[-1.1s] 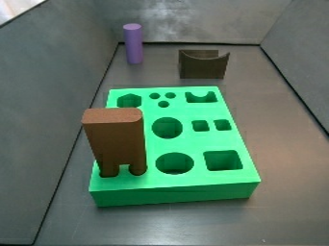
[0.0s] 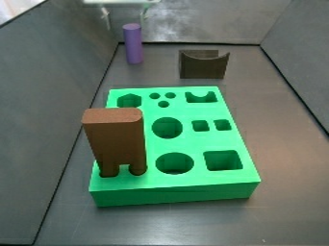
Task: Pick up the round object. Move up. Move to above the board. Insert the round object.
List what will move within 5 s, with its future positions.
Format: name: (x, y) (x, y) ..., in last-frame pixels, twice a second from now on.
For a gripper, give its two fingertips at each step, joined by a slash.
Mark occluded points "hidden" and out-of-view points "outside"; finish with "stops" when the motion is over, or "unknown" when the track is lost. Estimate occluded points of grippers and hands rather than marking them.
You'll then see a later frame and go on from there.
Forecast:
purple cylinder: (133, 44) (132, 44) (129, 44) (127, 43) (126, 40) (126, 26) (126, 9) (126, 2) hidden hidden hidden
gripper: (142, 28)/(114, 29) (145, 38)/(117, 39) (136, 40)/(124, 40) (134, 40)/(121, 40) (134, 36)/(122, 36) (133, 23)/(120, 23) (134, 5)/(120, 5) outside outside outside outside

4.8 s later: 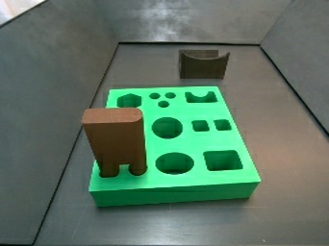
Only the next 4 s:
purple cylinder: hidden hidden (156, 0) (158, 0) (175, 27) (177, 61) (173, 75) (169, 88) (164, 102)
gripper: outside outside outside outside (193, 16)/(163, 16) (192, 56)/(165, 56) (189, 76)/(164, 77) (186, 94)/(162, 95) (177, 99)/(154, 100)

